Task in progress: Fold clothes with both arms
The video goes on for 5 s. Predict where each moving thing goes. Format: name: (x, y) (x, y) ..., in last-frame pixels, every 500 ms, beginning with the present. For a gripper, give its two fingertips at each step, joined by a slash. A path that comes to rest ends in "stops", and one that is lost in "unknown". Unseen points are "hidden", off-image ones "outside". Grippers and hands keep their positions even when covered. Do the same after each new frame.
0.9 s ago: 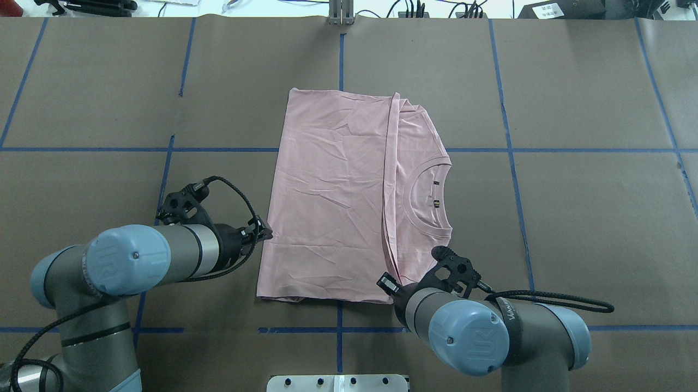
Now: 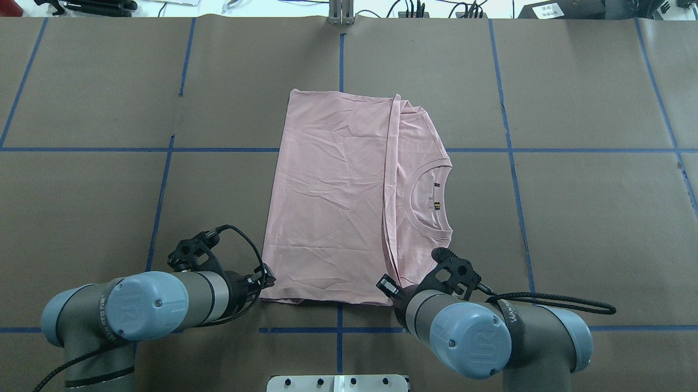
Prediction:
pink T-shirt: (354, 200) (354, 200) (355, 201) (361, 224) (360, 231) (364, 205) (363, 197) (361, 191) stops
robot's left gripper: (254, 297)/(273, 283) (255, 299)/(272, 288) (267, 293)/(268, 293) (281, 307)/(282, 307) (287, 294)/(288, 293) (286, 204)/(286, 204) (283, 155)/(283, 155) (286, 143)/(286, 142) (271, 131)/(282, 125) (248, 121)/(270, 112) (96, 102)/(130, 109)
robot's right gripper: (394, 294)/(395, 295) (393, 295)/(394, 295) (393, 295)/(394, 296) (408, 314)/(409, 315) (412, 274)/(413, 275) (400, 186)/(401, 187) (397, 156)/(397, 157) (400, 148)/(401, 148) (398, 120)/(411, 130) (420, 98)/(452, 122) (542, 78)/(578, 96)

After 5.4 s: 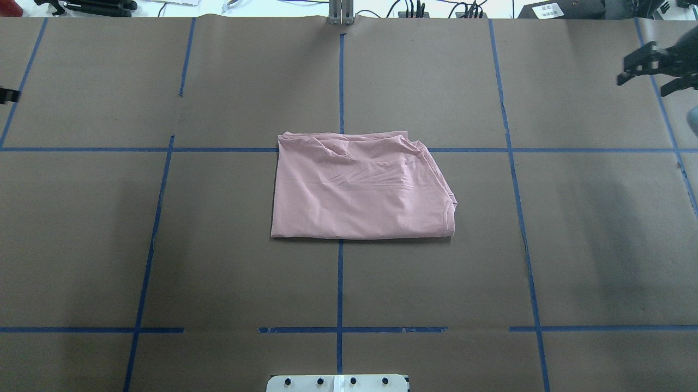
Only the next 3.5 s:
robot's right gripper: (657, 84)/outside outside outside outside outside outside stops

